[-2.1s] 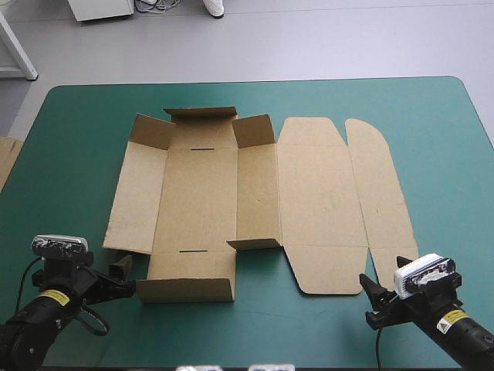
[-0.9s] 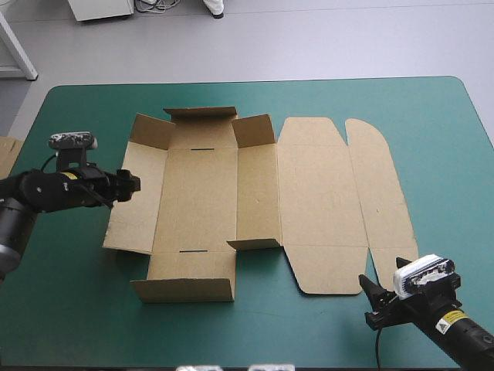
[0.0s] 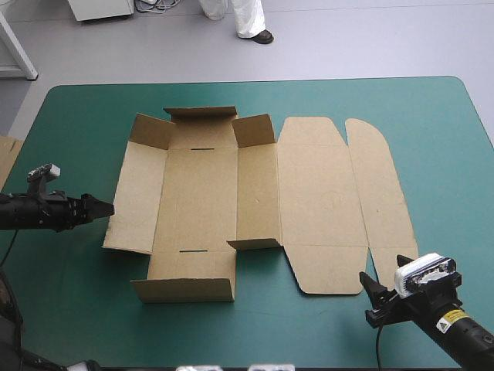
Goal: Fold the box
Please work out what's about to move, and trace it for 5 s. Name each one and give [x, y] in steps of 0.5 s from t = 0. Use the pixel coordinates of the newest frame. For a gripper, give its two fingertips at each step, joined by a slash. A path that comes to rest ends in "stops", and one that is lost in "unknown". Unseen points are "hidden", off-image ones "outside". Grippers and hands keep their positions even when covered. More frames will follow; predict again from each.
brown cardboard box: [261, 202] [261, 202] [263, 203] [267, 206] [269, 215] [272, 226] [275, 235] [279, 240] [288, 245] [289, 251] [287, 252]
left gripper: [114, 209]/[112, 213] [140, 215]/[133, 220] [153, 212]/[147, 214] [153, 198]/[148, 200] [162, 173]/[157, 173] [177, 146]/[172, 140] [214, 135]/[212, 127] [234, 145]/[233, 133] [250, 150]/[250, 140] [244, 160]/[245, 151] [242, 162]/[243, 152]
right gripper: [361, 274]/[398, 256] [361, 274]/[398, 256] [361, 272]/[399, 254] [362, 268]/[400, 250] [374, 259]/[416, 243] [392, 248]/[438, 235] [402, 239]/[450, 229] [409, 206]/[457, 199] [414, 182]/[452, 179] [440, 164]/[449, 163] [439, 130]/[443, 128]

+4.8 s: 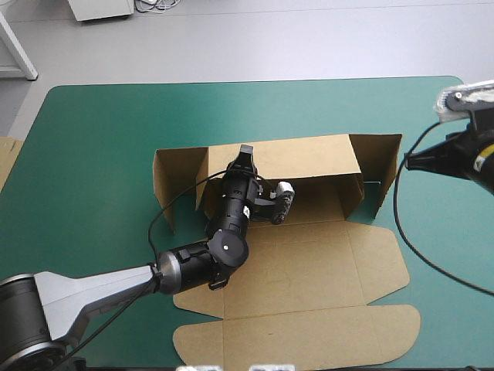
brown cardboard box: [287, 252] [287, 252] [287, 252] [287, 252] [287, 252] [286, 252] [283, 254] [276, 256] [261, 257] [251, 258] [252, 259]
left gripper: [242, 162]/[243, 152] [242, 162]/[243, 152] [242, 162]/[243, 152] [242, 162]/[243, 152] [242, 162]/[243, 152] [242, 162]/[243, 152] [241, 161]/[241, 152] [238, 161]/[239, 152] [234, 160]/[234, 151] stops
right gripper: [448, 138]/[452, 135] [427, 120]/[429, 116] [410, 122]/[412, 117] [396, 131]/[397, 126] [390, 138]/[391, 133] [384, 151]/[385, 146] [373, 179]/[374, 174] [354, 194]/[355, 189] [341, 209]/[341, 205] [331, 220]/[332, 216] [323, 223]/[329, 218]

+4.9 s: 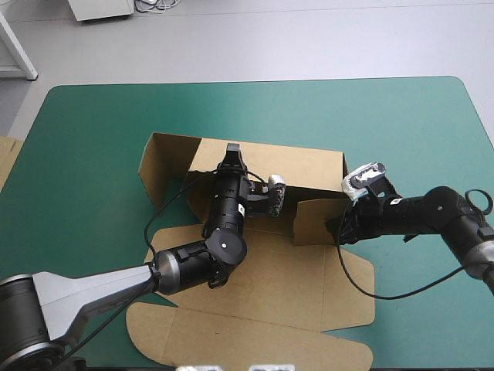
left gripper: [232, 161]/[233, 151] [229, 160]/[230, 151] [225, 159]/[226, 150] [222, 159]/[222, 149] [222, 160]/[222, 151] [224, 161]/[224, 152] [226, 161]/[226, 152] [229, 162]/[229, 153] [229, 162]/[229, 153] [227, 161]/[227, 152] [225, 161]/[225, 152]
right gripper: [325, 226]/[328, 221] [318, 216]/[332, 209] [312, 206]/[336, 198] [320, 193]/[337, 188] [317, 196]/[337, 191] [310, 203]/[336, 196] [314, 200]/[337, 195] [318, 197]/[338, 193] [320, 197]/[338, 195] [315, 202]/[336, 200] [309, 198]/[330, 197]

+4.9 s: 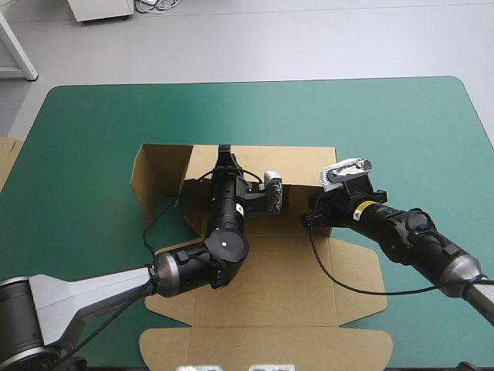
brown cardboard box: [258, 259] [256, 261] [255, 263] [256, 263] [272, 254] [284, 248] [293, 245] [289, 246] [285, 250] [283, 247] [288, 241]
left gripper: [225, 161]/[225, 151] [229, 165]/[229, 152] [234, 170]/[233, 153] [237, 177]/[234, 153] [225, 196]/[216, 152] [213, 194]/[173, 143] [200, 185]/[121, 132] [125, 155]/[53, 137] [109, 154]/[105, 149] [117, 168]/[116, 162] [117, 163]/[116, 159]
right gripper: [310, 198]/[330, 197] [309, 195]/[326, 194] [308, 192]/[322, 192] [310, 188]/[321, 187] [323, 174]/[335, 173] [333, 166]/[345, 165] [341, 160]/[354, 159] [340, 162]/[353, 160] [338, 165]/[351, 163] [332, 164]/[345, 162] [324, 168]/[349, 163]

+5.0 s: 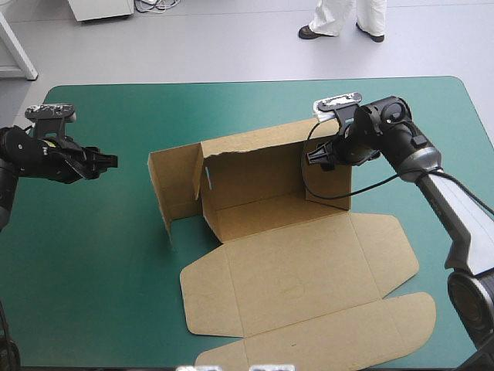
brown cardboard box: [288, 241] [286, 243] [283, 246] [281, 248] [279, 243] [276, 238] [274, 233] [274, 227] [272, 215] [270, 211] [271, 211]
right gripper: [323, 168]/[350, 163] [325, 177]/[347, 173] [326, 186]/[345, 183] [327, 195]/[343, 192] [325, 184]/[343, 182] [322, 172]/[343, 169] [319, 162]/[343, 159] [314, 179]/[341, 174] [311, 168]/[332, 165] [316, 136]/[328, 134] [312, 145]/[324, 143]

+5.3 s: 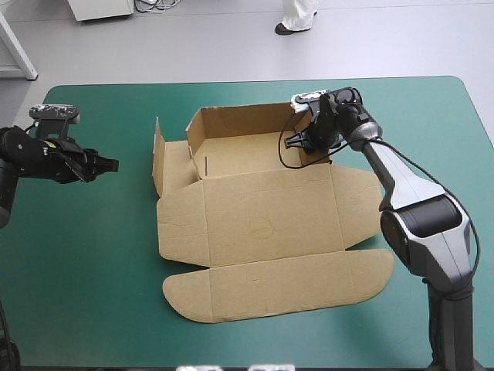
brown cardboard box: [271, 210] [282, 208] [283, 184] [280, 165] [271, 156] [267, 156] [277, 166] [287, 176] [295, 184] [298, 190] [299, 190]
left gripper: [119, 168]/[117, 162] [121, 156]/[120, 150] [121, 154]/[119, 149] [111, 162]/[108, 156] [124, 153]/[122, 148] [139, 146]/[137, 142] [153, 137]/[151, 131] [168, 127]/[166, 120] [183, 119]/[181, 112] [200, 119]/[198, 113] [206, 121]/[204, 115]
right gripper: [309, 151]/[322, 148] [320, 143]/[331, 141] [331, 124]/[341, 122] [338, 107]/[348, 105] [337, 94]/[347, 93] [335, 94]/[345, 93] [337, 103]/[347, 101] [339, 111]/[349, 110] [340, 118]/[350, 117] [339, 123]/[349, 121] [339, 123]/[349, 121]

